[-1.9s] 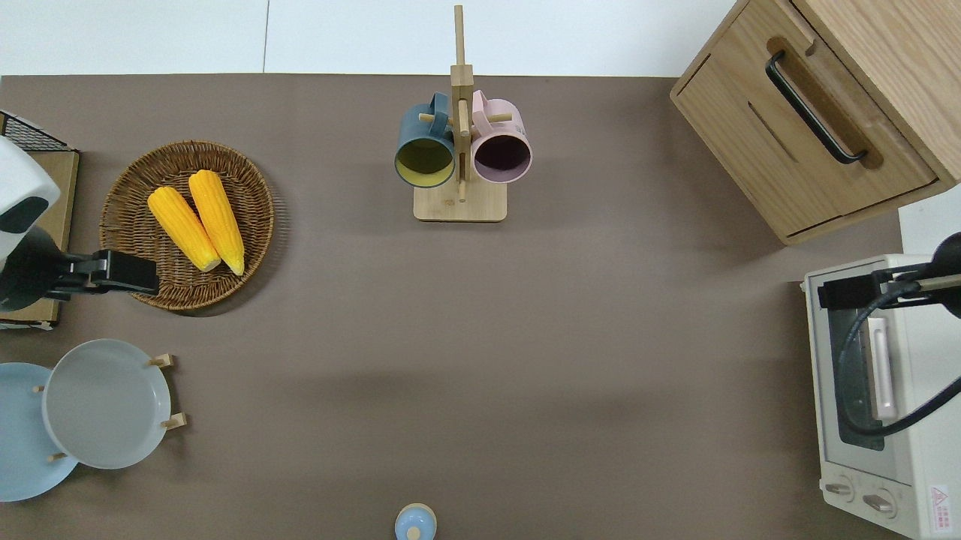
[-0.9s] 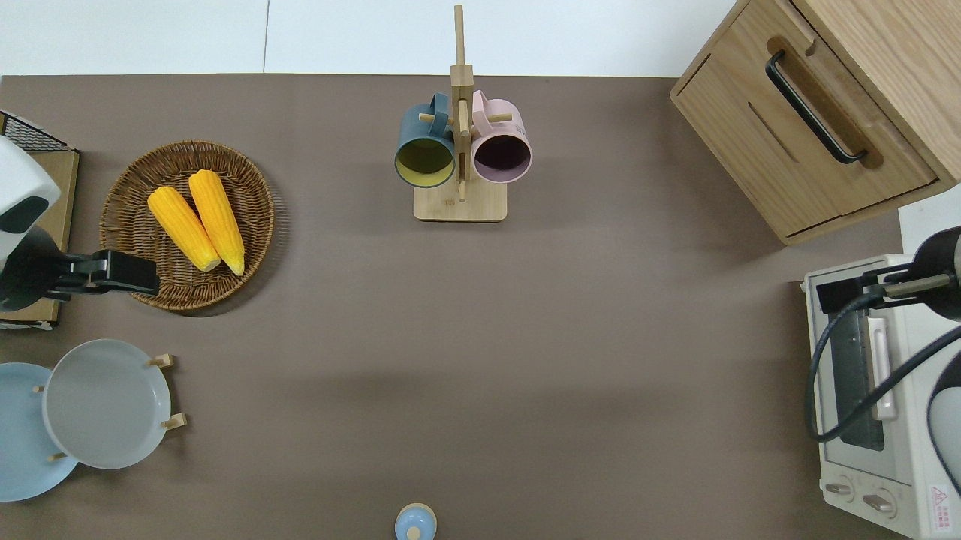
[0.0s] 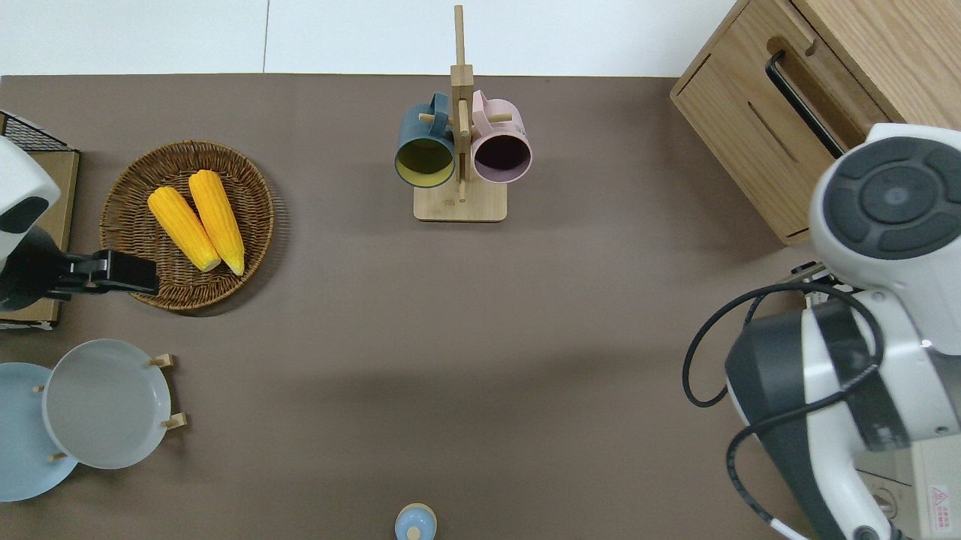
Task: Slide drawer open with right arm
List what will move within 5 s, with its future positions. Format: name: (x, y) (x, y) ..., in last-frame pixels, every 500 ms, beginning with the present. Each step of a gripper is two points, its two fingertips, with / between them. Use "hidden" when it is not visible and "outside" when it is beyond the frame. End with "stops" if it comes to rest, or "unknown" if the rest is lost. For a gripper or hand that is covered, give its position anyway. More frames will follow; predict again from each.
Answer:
wooden drawer with black handle: (914, 48) (914, 48) (914, 48) (914, 48) (914, 48) (914, 48) (914, 48) (914, 48) (905, 55) (892, 63) (878, 72)
robot's right gripper: (916, 240)/(831, 277) (900, 216)/(825, 259) (897, 184)/(828, 230) (867, 167)/(806, 209) (854, 141)/(803, 186) (861, 120)/(816, 166) (857, 92)/(821, 135) (836, 87)/(810, 120) (822, 106)/(812, 119) (812, 113)/(802, 126) (784, 132)/(774, 143)

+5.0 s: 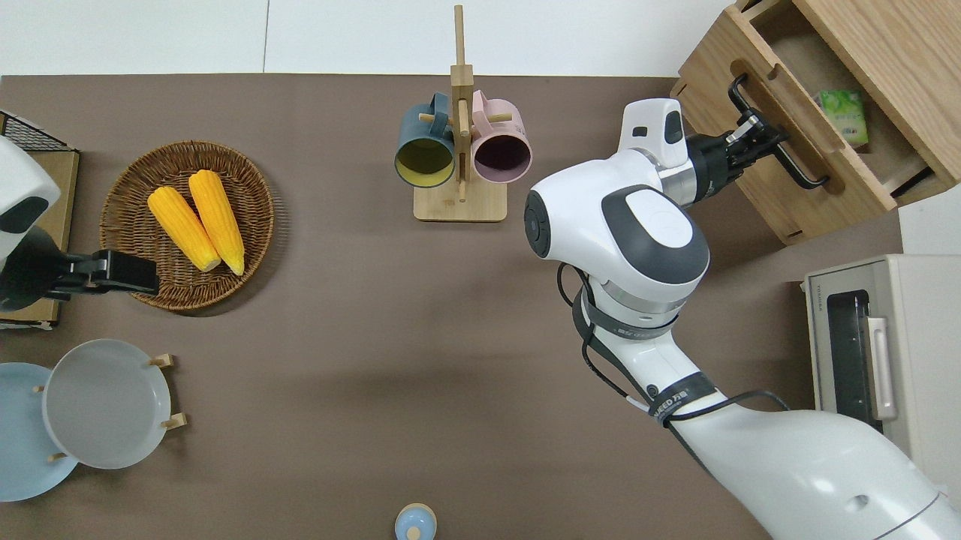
wooden drawer with black handle: (878, 72) (853, 90) (820, 112) (786, 134) (766, 148) (762, 153) stops
small green carton: (841, 118) (816, 135) (785, 156) (752, 177) (732, 192) (728, 196) (727, 198) (727, 198) (727, 198) hidden hidden
robot's right gripper: (784, 132)/(774, 143) (756, 151)/(746, 161) (719, 176)/(709, 186) (680, 199)/(671, 209) (659, 213)/(650, 223) (657, 219)/(648, 228) (671, 205)/(632, 241) (668, 211)/(621, 248) (712, 231)/(645, 265) (763, 251)/(680, 277) (846, 266)/(751, 283)

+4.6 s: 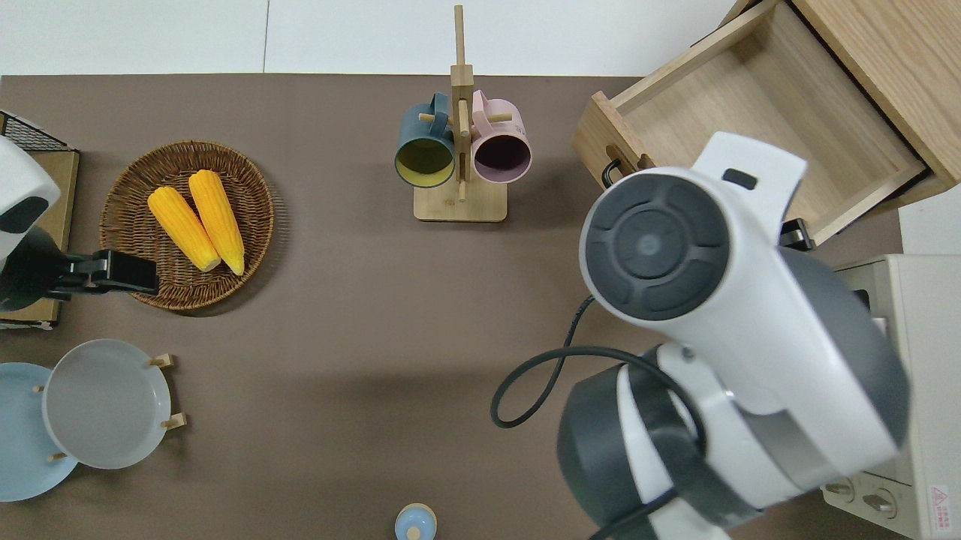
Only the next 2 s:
robot's right gripper: (775, 251)/(688, 276) (856, 268)/(762, 283) (853, 276)/(768, 280) (866, 291)/(786, 294) (873, 317)/(793, 322)

